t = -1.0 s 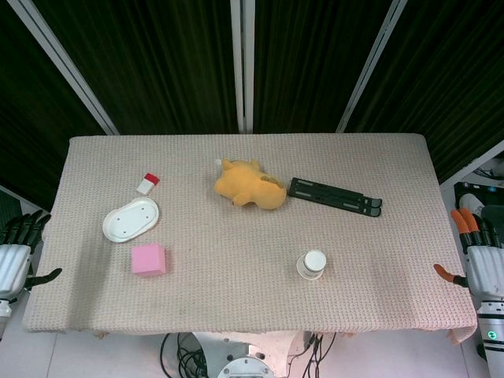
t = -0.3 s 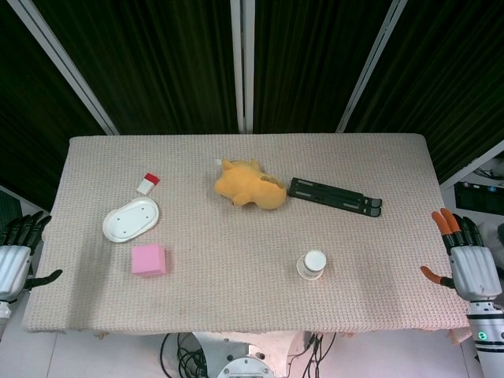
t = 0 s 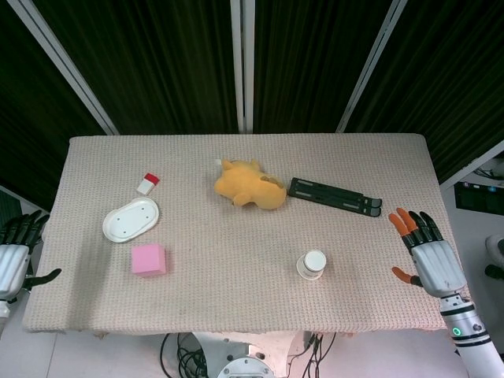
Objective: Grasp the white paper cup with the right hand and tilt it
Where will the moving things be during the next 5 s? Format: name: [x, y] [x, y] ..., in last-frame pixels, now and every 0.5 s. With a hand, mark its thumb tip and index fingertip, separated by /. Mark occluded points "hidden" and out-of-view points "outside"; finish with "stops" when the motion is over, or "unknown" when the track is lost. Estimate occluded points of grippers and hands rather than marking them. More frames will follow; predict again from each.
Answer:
white paper cup: [312, 265] [312, 265] hidden hidden [305, 256] [302, 250] [307, 260] [306, 261] [307, 261] [303, 260] [295, 256]
left robot hand: [61, 269]/[50, 215] [55, 269]/[42, 214] stops
right robot hand: [392, 268]/[390, 214] [330, 273]/[309, 237] [311, 277]/[282, 245] [310, 272]/[287, 248] [311, 264]/[297, 241] [306, 260]/[305, 234] [315, 270]/[307, 220] [318, 275]/[290, 233] [307, 277]/[278, 244] [302, 274]/[285, 246] [293, 270]/[285, 241]

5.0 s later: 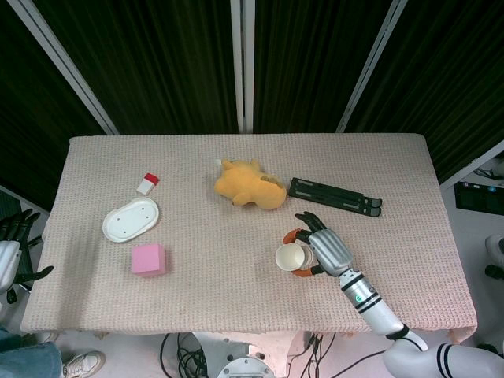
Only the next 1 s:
white paper cup: [295, 257] [302, 250] [305, 255]
right robot hand: [292, 271]/[284, 241] [300, 265]/[298, 235] [304, 272]/[301, 224]

